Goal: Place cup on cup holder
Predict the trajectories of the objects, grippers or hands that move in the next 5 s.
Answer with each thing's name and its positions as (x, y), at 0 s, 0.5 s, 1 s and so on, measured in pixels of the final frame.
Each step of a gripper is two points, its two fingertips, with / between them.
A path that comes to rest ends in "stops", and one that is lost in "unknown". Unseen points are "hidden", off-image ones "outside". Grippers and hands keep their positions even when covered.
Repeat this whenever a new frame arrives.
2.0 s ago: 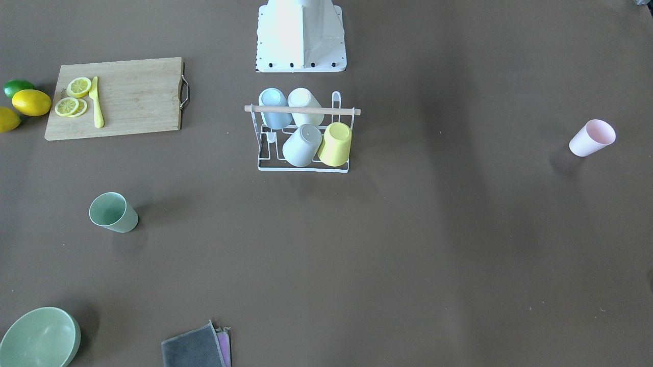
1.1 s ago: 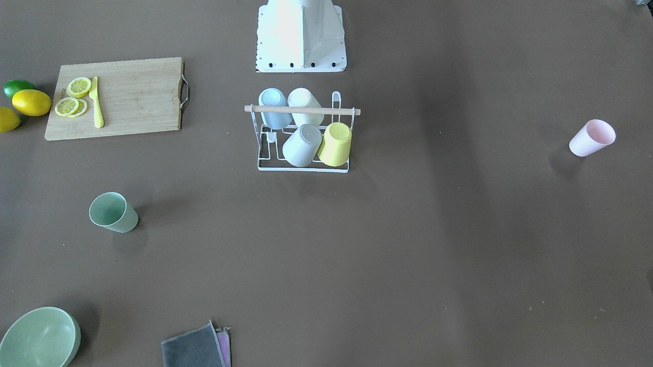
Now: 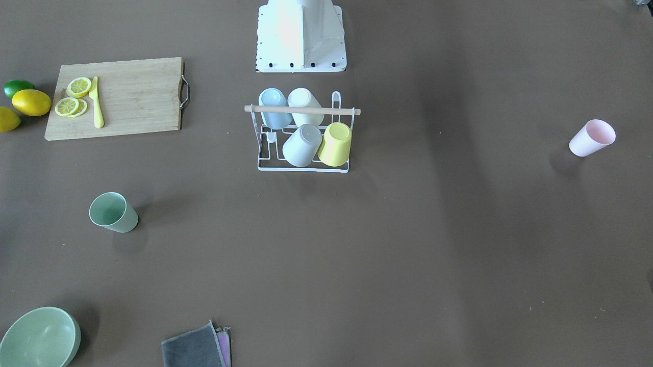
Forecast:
robot's left gripper: outside outside outside outside outside/(625, 151) (632, 163)/(595, 158) (615, 162)/(581, 156) (602, 160)/(568, 153) (597, 157)/(564, 149) (596, 152)/(564, 142) (590, 149)/(559, 139)
robot's right gripper: outside outside outside (40, 181)/outside (94, 218)/(44, 237) (135, 238)/(92, 262) (156, 227)/(122, 254) (154, 214)/(125, 243) (151, 203)/(126, 233) (140, 200)/(116, 230) (134, 198)/(109, 228)

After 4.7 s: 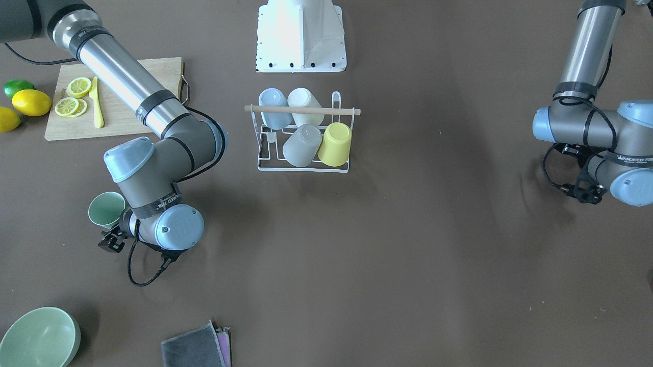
green cup: (112, 212) (108, 210) (104, 208) (94, 207) (79, 208) (64, 208) hidden hidden hidden hidden hidden
pink cup: hidden hidden hidden hidden hidden (590, 137) (592, 136) (598, 133) (609, 133) (610, 143) (587, 167)
robot's left gripper: (593, 151)/(561, 141) (590, 148)/(560, 137) (593, 145)/(563, 134) (593, 144)/(562, 132) (594, 144)/(564, 132) (596, 142)/(566, 130) (595, 138)/(571, 129) (605, 136)/(582, 127) (623, 140)/(598, 129) (628, 144)/(601, 132) (619, 157)/(590, 144)
robot's right gripper: (136, 200)/(112, 230) (132, 197)/(108, 227) (130, 196)/(105, 226) (124, 195)/(101, 224) (115, 197)/(97, 220) (90, 199)/(70, 222) (50, 188)/(26, 212) (38, 170)/(13, 193) (31, 164)/(4, 188) (39, 150)/(12, 175) (53, 149)/(29, 176)

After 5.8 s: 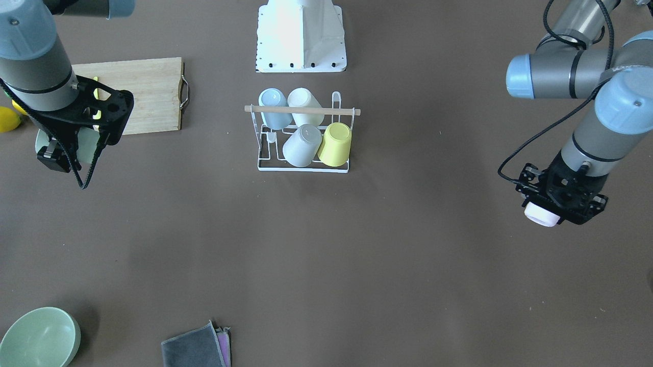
green cup: (67, 143) (91, 144) (128, 134) (163, 127) (184, 130) (199, 136) (219, 134) (241, 130) (260, 129) (265, 135) (275, 133)
pink cup: (548, 206) (496, 191) (455, 168) (418, 136) (382, 104) (349, 76) (340, 74) (335, 76) (332, 78) (334, 83) (337, 100)
robot's left gripper: (561, 218)/(531, 203) (492, 213)/(463, 195) (457, 194)/(428, 173) (420, 163)/(396, 137) (376, 128)/(357, 100) (345, 99)/(328, 73) (339, 89)/(322, 66) (333, 94)/(316, 73) (331, 95)/(315, 75) (333, 99)/(317, 78) (338, 102)/(321, 82)
robot's right gripper: (93, 136)/(79, 165) (113, 139)/(104, 167) (144, 136)/(137, 164) (184, 121)/(174, 150) (209, 133)/(194, 164) (227, 133)/(211, 164) (233, 135)/(215, 166) (261, 131)/(243, 161) (284, 127)/(267, 156) (288, 133)/(272, 161) (297, 130)/(283, 158)

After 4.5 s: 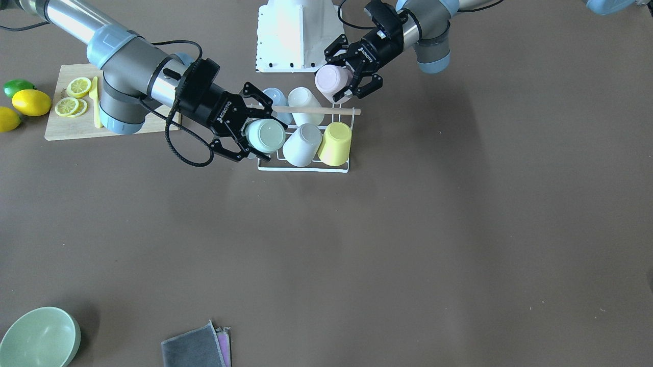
green cup: (264, 136) (275, 133) (278, 132) (278, 130) (278, 129) (274, 136) (271, 143) stops
pink cup: (334, 82) (337, 99) (338, 105) stops
robot's left gripper: (333, 98)/(316, 78) (337, 102)/(320, 82) (350, 104)/(326, 80) (357, 98)/(330, 73) (390, 130)/(358, 105) (440, 171)/(403, 150) (478, 189)/(440, 171) (517, 193)/(476, 175) (605, 176)/(561, 162) (641, 127)/(605, 124) outside/(622, 120)
robot's right gripper: (287, 133)/(272, 161) (297, 130)/(283, 158) (301, 130)/(288, 156) (300, 127)/(287, 153) (298, 125)/(286, 151) (297, 119)/(280, 155) (295, 121)/(277, 157) (282, 126)/(263, 164) (229, 158)/(194, 192) (165, 182)/(118, 200) (92, 171)/(45, 177)

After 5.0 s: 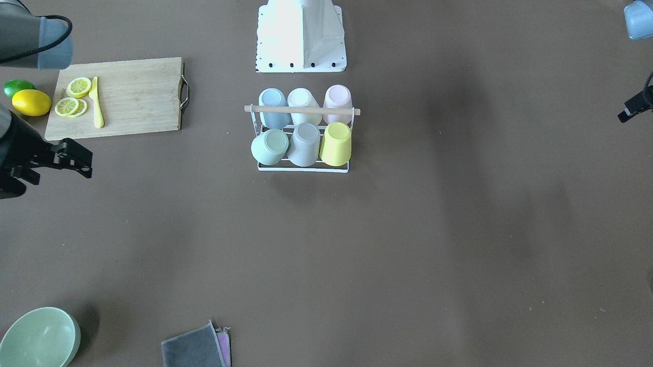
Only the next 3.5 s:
robot's left gripper: outside/(622, 120) outside/(635, 115) outside outside outside outside outside outside
robot's right gripper: (91, 171)/(44, 176) (17, 149)/outside outside outside outside stops

